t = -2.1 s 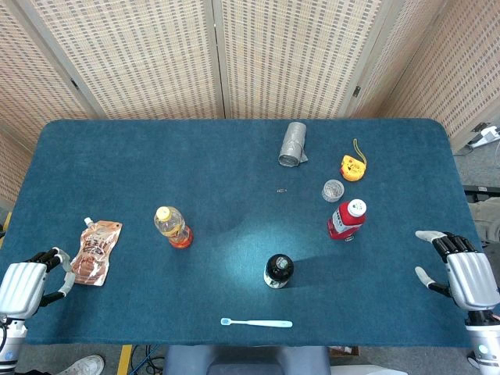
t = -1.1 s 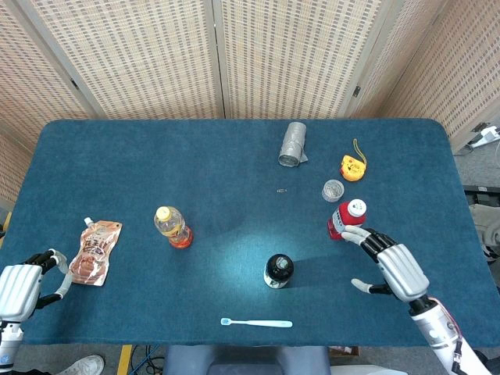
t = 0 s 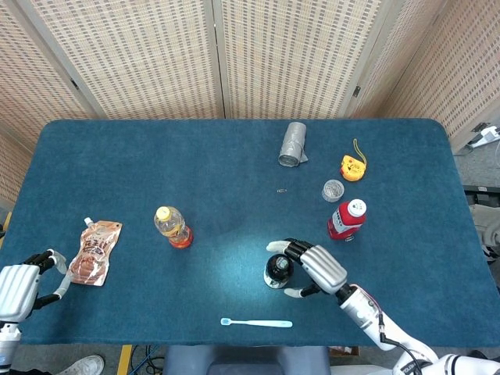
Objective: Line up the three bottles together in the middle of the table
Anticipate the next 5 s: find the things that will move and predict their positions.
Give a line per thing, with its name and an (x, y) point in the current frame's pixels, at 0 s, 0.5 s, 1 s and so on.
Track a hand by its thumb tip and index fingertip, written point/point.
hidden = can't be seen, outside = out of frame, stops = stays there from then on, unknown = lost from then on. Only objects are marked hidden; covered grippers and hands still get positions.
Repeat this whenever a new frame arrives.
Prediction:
dark bottle with white label: (278, 271) (278, 271) (276, 256) (274, 238) (266, 229) (262, 229) stops
left robot hand: (70, 272)/(63, 271) (69, 271)/(62, 271) (69, 271)/(62, 271) (69, 271)/(62, 271) (69, 271)/(62, 271) (69, 271)/(62, 271) (69, 271)/(63, 271) (71, 274)/(66, 273) (75, 278)/(72, 276) stops
right robot hand: (285, 291)/(267, 248) (277, 286)/(263, 245) (274, 270)/(264, 236) (273, 253)/(265, 221) (263, 243)/(255, 212) (260, 242)/(252, 212) (263, 244)/(254, 205) (276, 248)/(265, 195) (321, 240)/(317, 184) (354, 233)/(359, 177) (359, 231)/(368, 179)

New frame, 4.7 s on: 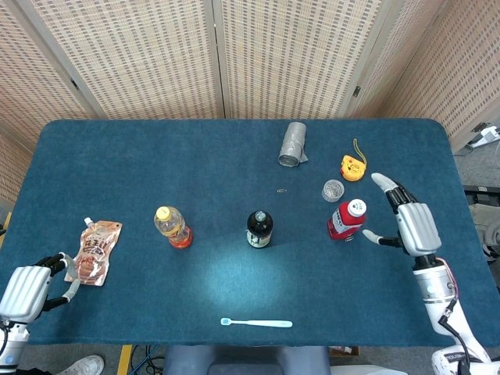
red bottle with white cap: (346, 220) (346, 220) (346, 220) (344, 220) (329, 222) (310, 227) stops
left robot hand: (78, 280)/(75, 277) (78, 280)/(75, 277) (77, 280)/(74, 277) (76, 280)/(73, 277) (75, 280)/(71, 277) (73, 279)/(69, 276) (73, 279)/(69, 276) (75, 280)/(71, 277) (86, 276)/(89, 250) (121, 266)/(105, 211) (150, 252)/(137, 200)
right robot hand: (363, 231)/(372, 176) (356, 231)/(365, 181) (348, 232)/(355, 189) (338, 233)/(340, 200) (323, 234)/(322, 204) (305, 239)/(303, 209) (302, 240)/(302, 193) (313, 242)/(313, 187) (362, 245)/(359, 191) (393, 274)/(391, 227) (404, 280)/(406, 234)

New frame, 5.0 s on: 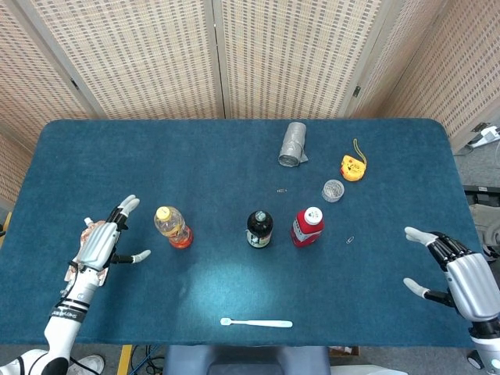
clear bottle with yellow cap: (173, 227) (173, 227) (175, 227) (182, 230) (196, 233) (208, 234) (214, 234) (216, 231) stops
left robot hand: (150, 252)/(137, 200) (172, 250)/(162, 199) (182, 244)/(167, 206) (193, 241)/(178, 209) (204, 244)/(195, 211) (215, 247)/(208, 213) (223, 247)/(216, 214) (224, 245)/(218, 201) (212, 250)/(207, 197) (180, 259)/(176, 208) (147, 266)/(145, 218)
right robot hand: (404, 280)/(406, 234) (407, 281)/(409, 236) (410, 281)/(413, 236) (411, 280)/(414, 236) (415, 281)/(419, 236) (420, 282)/(425, 236) (424, 283)/(430, 237) (424, 283)/(430, 237) (423, 282)/(429, 236) (422, 276)/(428, 233) (420, 268)/(426, 230)

